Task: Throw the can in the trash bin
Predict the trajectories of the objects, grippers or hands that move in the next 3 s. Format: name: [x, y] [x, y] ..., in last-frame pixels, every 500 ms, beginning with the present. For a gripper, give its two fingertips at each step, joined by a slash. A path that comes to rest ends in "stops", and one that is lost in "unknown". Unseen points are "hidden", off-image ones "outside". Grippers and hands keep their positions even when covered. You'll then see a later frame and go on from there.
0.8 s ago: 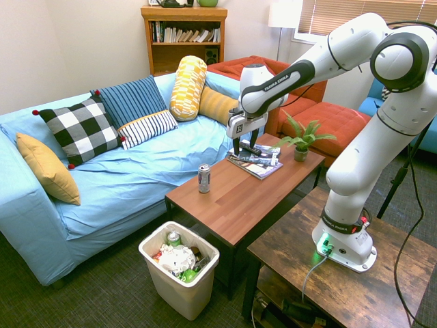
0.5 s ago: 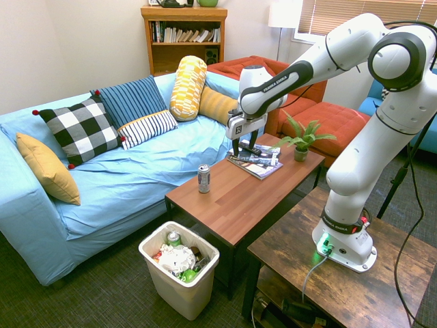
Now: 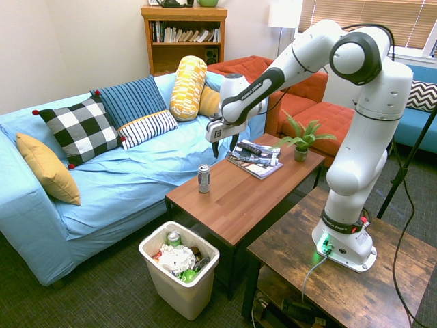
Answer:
silver drink can: [204, 178] [204, 178] [204, 178] [204, 178] [203, 178] [191, 175] [177, 216]
robot gripper: [216, 158]/[231, 150] [201, 169]/[217, 162] [201, 176]/[216, 168] [200, 181]/[214, 173] [200, 178]/[209, 172] [187, 176]/[196, 170] [172, 219]/[182, 212]

